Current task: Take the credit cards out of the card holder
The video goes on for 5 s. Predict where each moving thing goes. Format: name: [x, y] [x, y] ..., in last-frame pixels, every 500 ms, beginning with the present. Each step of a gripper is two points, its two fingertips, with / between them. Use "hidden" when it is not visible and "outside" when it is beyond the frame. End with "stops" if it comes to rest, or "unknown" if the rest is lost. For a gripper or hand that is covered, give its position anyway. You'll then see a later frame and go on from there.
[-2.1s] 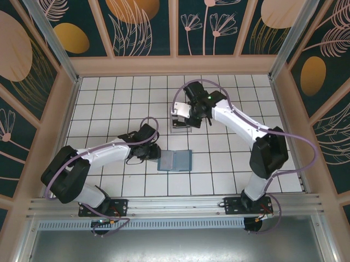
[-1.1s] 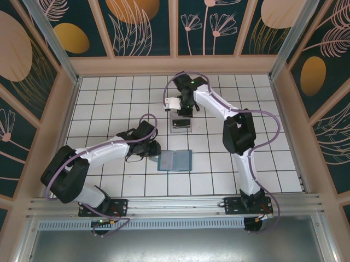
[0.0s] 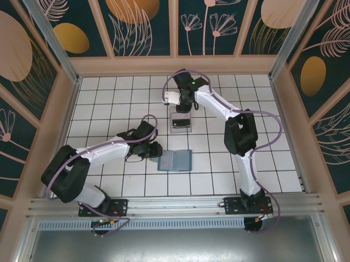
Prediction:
left gripper: [161, 154]/[161, 154] [164, 157]/[164, 157] [164, 157]/[164, 157] [161, 150]/[161, 150] [149, 146]/[149, 146] [141, 143]/[141, 143] [141, 143]/[141, 143] [142, 143]/[142, 143] stops
right gripper: [181, 113]/[181, 110] [176, 121]/[177, 119] [178, 133]/[178, 130] [167, 142]/[167, 140] [162, 153]/[162, 150] [159, 159]/[159, 157] [160, 160]/[160, 157] [162, 160]/[162, 158] [165, 160]/[165, 158] [168, 161]/[168, 159] [171, 162]/[171, 160]

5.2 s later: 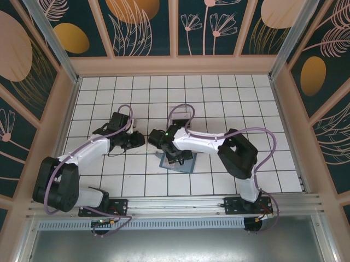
left gripper: [144, 142]/[144, 142] [146, 143]/[146, 143] [153, 146]/[153, 146] [162, 149]/[162, 149] [165, 150]/[165, 150] [168, 150]/[168, 150] [170, 149]/[170, 149] [172, 151]/[172, 151] [173, 153]/[173, 153] [172, 156]/[172, 156] [172, 157]/[172, 157]
right gripper: [172, 162]/[172, 160] [173, 162]/[173, 160] [175, 161]/[175, 159] [180, 160]/[180, 158] [183, 161]/[183, 159] [186, 161]/[186, 159] [182, 154]/[182, 152] [181, 153]/[181, 151] [181, 156]/[181, 153] stops

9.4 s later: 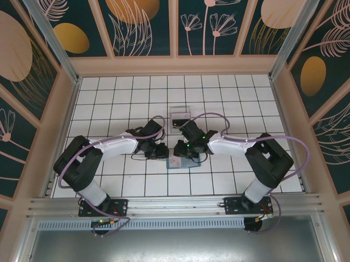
pink floral card: [175, 158] [177, 158] [179, 157] [182, 157] [181, 157] [181, 157] [182, 157] [182, 157] [184, 157] [189, 156] [191, 142]
left gripper: [168, 156]/[168, 156] [168, 156]/[168, 156] [168, 156]/[168, 156] [168, 156]/[168, 156] [175, 156]/[175, 156] [179, 157]/[179, 157] [178, 158]/[178, 158] [178, 158]/[178, 158] [177, 158]/[177, 158] [176, 158]/[176, 158] [172, 159]/[172, 159]
right gripper: [174, 154]/[174, 153] [176, 155]/[176, 153] [178, 156]/[178, 154] [180, 156]/[180, 154] [181, 156]/[181, 154] [183, 156]/[183, 154] [184, 157]/[184, 155] [186, 156]/[186, 155] [188, 155]/[188, 155] [191, 153]/[191, 153] [193, 142]/[193, 142]

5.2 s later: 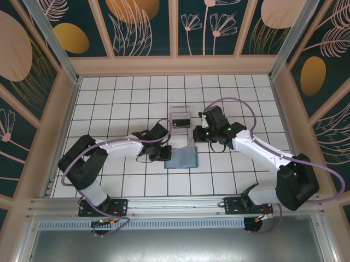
pink floral card: [192, 137] [187, 121] [184, 117] stops
left gripper: [170, 159]/[170, 159] [165, 159]/[165, 159] [163, 157]/[163, 157] [162, 156]/[162, 156] [161, 156]/[161, 156] [161, 156]/[161, 156] [161, 155]/[161, 155] [159, 147]/[159, 145] [144, 132]/[139, 127] [114, 122]/[89, 128] [113, 117]/[84, 126]
right gripper: [194, 138]/[194, 138] [191, 124]/[191, 124] [188, 117]/[188, 117] [186, 114]/[186, 114] [186, 115]/[186, 115] [185, 116]/[185, 114] [184, 114]/[184, 112] [188, 113]/[188, 110] [206, 123]/[204, 118] [227, 132]/[231, 124] [234, 121]/[252, 118]

